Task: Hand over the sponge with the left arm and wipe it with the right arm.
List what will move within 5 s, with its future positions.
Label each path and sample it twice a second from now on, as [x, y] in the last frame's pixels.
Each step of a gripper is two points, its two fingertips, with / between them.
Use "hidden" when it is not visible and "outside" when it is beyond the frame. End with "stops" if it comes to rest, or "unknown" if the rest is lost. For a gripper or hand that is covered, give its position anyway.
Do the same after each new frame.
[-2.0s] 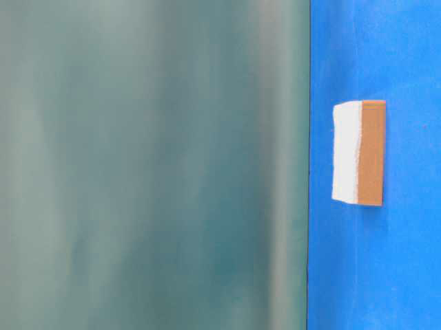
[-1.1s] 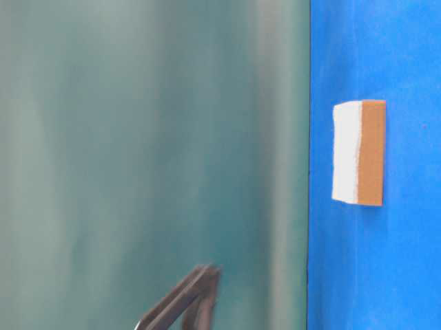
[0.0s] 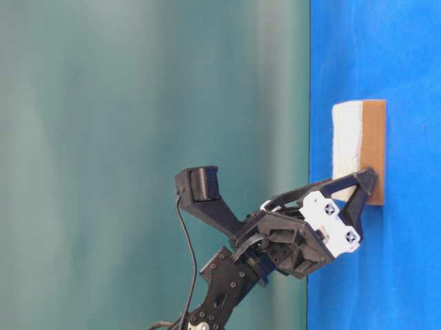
orange and white sponge: [359, 153] [358, 153] [292, 153] [267, 146] [262, 145] [262, 146] [266, 147] [271, 148] [269, 148] [299, 145] [380, 139]
left gripper: [375, 172]/[358, 175] [371, 174]/[364, 175] [295, 177]/[290, 177] [272, 177]/[267, 177] [267, 177]/[262, 178] [267, 177]/[262, 178] [267, 178]/[263, 179] [270, 179]/[265, 178] [256, 195]/[247, 190] [226, 229]/[211, 218] [213, 248]/[198, 235]
right gripper: outside outside outside outside outside outside [242, 128]/[241, 123] [273, 139]/[267, 135] [266, 134]/[263, 131] [297, 130]/[292, 128] [379, 125]/[370, 123]

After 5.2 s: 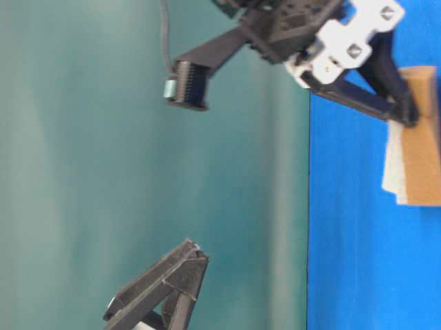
orange and white sponge: [416, 137] [389, 130] [363, 123] [387, 136] [438, 155] [378, 127] [376, 133] [436, 151] [422, 133] [413, 133] [405, 134]
left gripper: [207, 256]/[193, 242] [209, 257]/[195, 242] [211, 258]/[197, 243] [213, 259]/[199, 245] stops
right gripper: [414, 123]/[403, 120] [388, 119]/[379, 116] [361, 114]/[356, 112] [390, 120]/[385, 117] [440, 127]/[440, 124] [376, 117]/[369, 114] [378, 119]/[373, 116] [436, 125]/[435, 122] [413, 120]/[403, 118] [417, 120]/[402, 118] [421, 120]/[400, 119]

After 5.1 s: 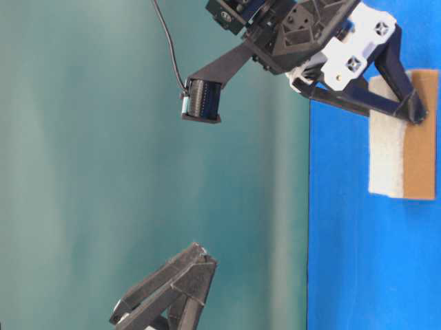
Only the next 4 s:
left gripper: [215, 259]/[200, 245] [216, 259]/[200, 245] [215, 259]/[200, 245] [214, 274]/[201, 256] outside outside outside outside outside
right gripper: [422, 120]/[400, 119] [369, 126]/[348, 122] [247, 107]/[237, 108] [232, 102]/[223, 105] [146, 9]/[140, 11] outside outside outside outside

